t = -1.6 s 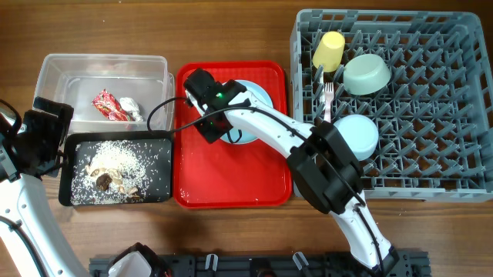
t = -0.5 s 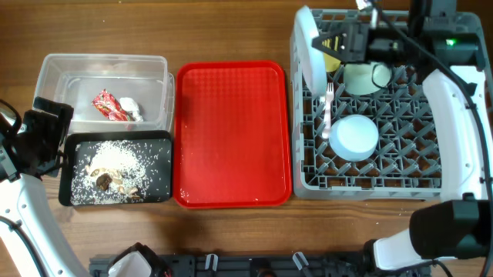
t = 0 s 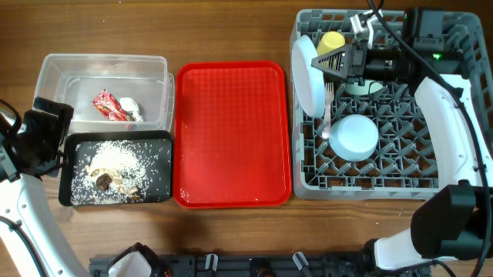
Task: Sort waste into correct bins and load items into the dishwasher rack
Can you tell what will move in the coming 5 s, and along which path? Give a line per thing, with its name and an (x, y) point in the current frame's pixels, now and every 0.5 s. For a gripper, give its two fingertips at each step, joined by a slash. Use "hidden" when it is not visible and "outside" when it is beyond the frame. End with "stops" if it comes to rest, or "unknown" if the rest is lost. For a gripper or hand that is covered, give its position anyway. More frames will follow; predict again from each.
light blue plate: (308, 76) (313, 84) (318, 92) (315, 94) (306, 89) stops
robot's right gripper: (314, 61)/(314, 61) (320, 65)/(320, 65) (326, 71)/(326, 71) (329, 69)/(329, 69) (330, 63)/(337, 70) (352, 67)/(389, 75) (356, 68)/(394, 75) (375, 53)/(420, 60) (442, 133)/outside (398, 148)/(459, 142) (352, 139)/(400, 128)

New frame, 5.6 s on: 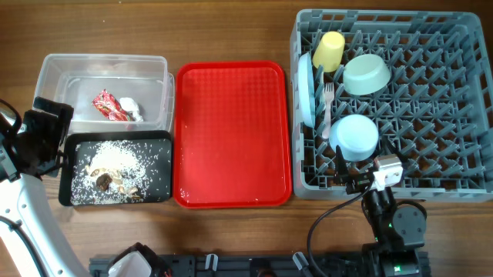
robot's left gripper: (58, 148)/(69, 107) (58, 148)/(69, 107) (58, 148)/(69, 107) (105, 132)/(135, 105) (117, 150)/(148, 141) (122, 137)/(152, 137) (122, 148)/(162, 145) (120, 146)/(163, 147) (132, 145)/(174, 149) stops

